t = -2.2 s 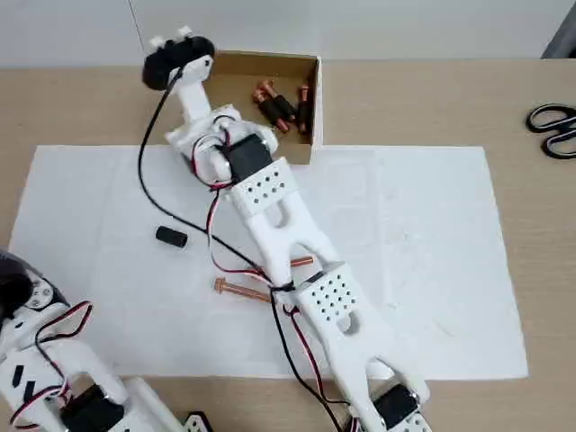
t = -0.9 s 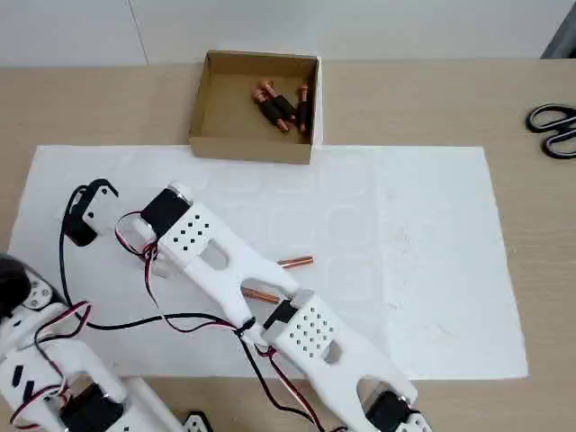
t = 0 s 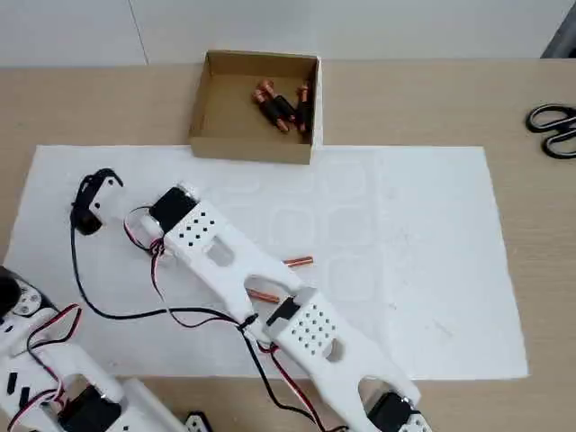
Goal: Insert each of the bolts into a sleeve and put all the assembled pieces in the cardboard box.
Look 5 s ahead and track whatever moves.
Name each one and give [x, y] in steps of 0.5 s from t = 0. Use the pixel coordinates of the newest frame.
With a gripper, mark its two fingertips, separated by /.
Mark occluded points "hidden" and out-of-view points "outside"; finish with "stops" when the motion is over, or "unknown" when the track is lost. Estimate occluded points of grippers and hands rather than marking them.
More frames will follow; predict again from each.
left gripper: [0, 266]/[4, 268] [0, 266]/[4, 268] [0, 266]/[4, 268] [0, 266]/[4, 268] [0, 266]/[4, 268] [0, 266]/[4, 268] [27, 246]/[37, 245] [121, 222]/[129, 220] [137, 204]/[145, 202] [158, 189]/[170, 188] [181, 211]/[209, 206]
right gripper: [164, 251]/[182, 223] [167, 246]/[176, 229] [165, 240]/[176, 224] [164, 237]/[176, 221] [166, 243]/[176, 226] [167, 243]/[176, 227] [187, 194]/[198, 180] [262, 171]/[275, 160] [302, 205]/[317, 197] [336, 233]/[352, 226] [415, 230]/[432, 226]

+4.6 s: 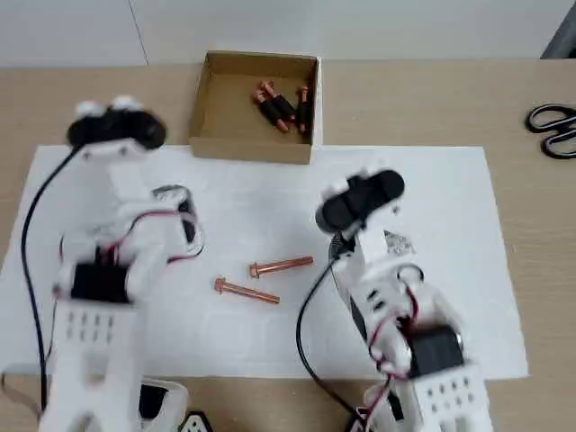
black sleeve: hidden hidden hidden hidden hidden hidden hidden hidden [376, 212] [347, 204] [341, 206]
copper bolt: [247, 292] [247, 292] [247, 292] [247, 292] [247, 292] [247, 292] [242, 291] [237, 291] [247, 211] [266, 149] [298, 117]
copper bolt: [281, 266] [281, 266] [281, 266] [281, 266] [281, 266] [281, 266] [276, 266] [269, 267] stops
left gripper: [167, 189]/[182, 187] [184, 216]/[216, 211] [193, 254]/[225, 239] [200, 294]/[232, 275] [212, 296]/[245, 276] [220, 307]/[253, 287] [223, 300]/[246, 285] [225, 287]/[235, 279] [232, 203]/[243, 195] [262, 147]/[275, 147] [291, 110]/[307, 111]
right gripper: [337, 233]/[355, 226] [434, 229]/[452, 226] [439, 228]/[457, 227] [439, 228]/[457, 227] [440, 228]/[458, 227] [439, 228]/[457, 227] [439, 228]/[457, 227] [439, 228]/[457, 227] [365, 212]/[386, 208] [337, 203]/[357, 196] [330, 205]/[351, 198]

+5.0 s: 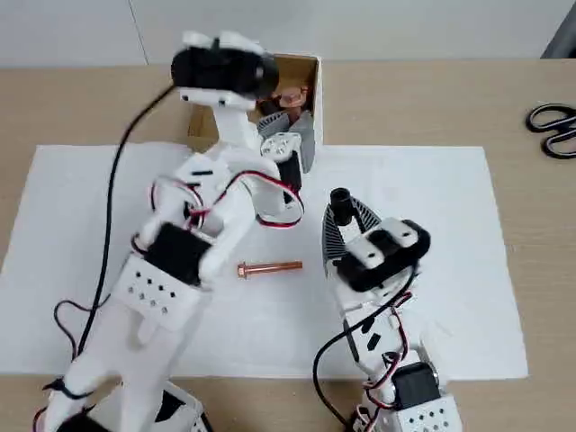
black sleeve: [341, 206] [344, 202] [345, 198] [341, 195] [335, 195] [332, 196] [332, 198] [333, 199] [333, 200] [332, 211] [350, 207]
copper bolt: [298, 117] [320, 145] [333, 162] [332, 164] [325, 164] [328, 179] [332, 193] [334, 197] [333, 199] [332, 209] [350, 205]
left gripper: [291, 110]/[307, 111] [310, 136]/[329, 136] [322, 151]/[343, 151] [321, 151]/[342, 151] [313, 148]/[334, 149] [317, 163]/[338, 166] [321, 175]/[354, 188] [321, 173]/[361, 195] [315, 154]/[355, 175] [273, 127]/[296, 138] [198, 144]/[207, 147]
right gripper: [330, 205]/[351, 198] [333, 200]/[353, 192] [334, 194]/[354, 187] [331, 190]/[350, 182] [325, 189]/[344, 182] [323, 191]/[343, 183] [322, 192]/[343, 184] [323, 193]/[343, 184] [323, 193]/[344, 185] [321, 206]/[343, 197] [338, 204]/[360, 195]

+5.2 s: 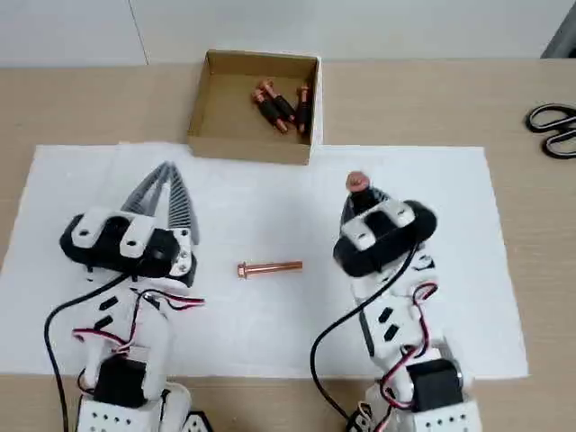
black sleeve: [362, 200] [344, 124] hidden hidden hidden hidden [239, 114] [220, 133] stops
copper bolt: [362, 198] [344, 122] hidden hidden hidden hidden [239, 114] [220, 132] stops
left gripper: [166, 163]/[173, 164] [109, 173]/[115, 173] [97, 175]/[104, 175] [97, 175]/[104, 175] [97, 175]/[104, 175] [98, 175]/[105, 175] [103, 178]/[109, 178] [104, 179]/[111, 179] [108, 182]/[114, 182] [91, 184]/[97, 184] [46, 213]/[54, 212]
right gripper: [350, 196]/[372, 188] [332, 123]/[353, 116] [294, 90]/[314, 83] [256, 75]/[273, 68] [237, 93]/[255, 85] [237, 97]/[258, 89] [239, 105]/[271, 94] [253, 117]/[283, 106] [249, 125]/[277, 115] [261, 172]/[279, 165] [274, 213]/[288, 208]

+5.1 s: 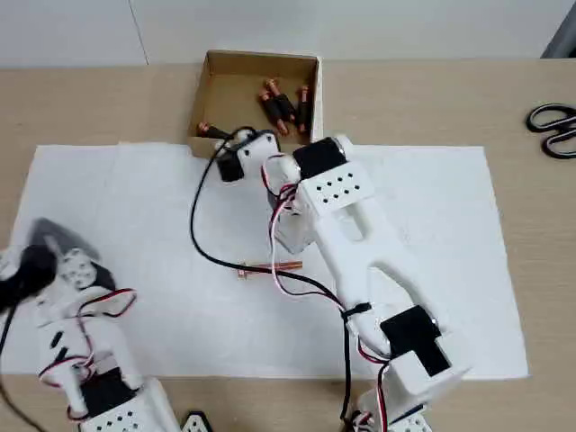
left gripper: [36, 220]/[44, 219] [119, 224]/[128, 223] [153, 230]/[162, 229] [155, 237]/[164, 236] [157, 242]/[166, 242] [160, 248]/[168, 248] stops
right gripper: [277, 221]/[290, 216] [307, 221]/[317, 217] [323, 220]/[333, 216] [330, 218]/[340, 214] [341, 237]/[350, 233] [346, 250]/[355, 246] [343, 255]/[352, 251] stops

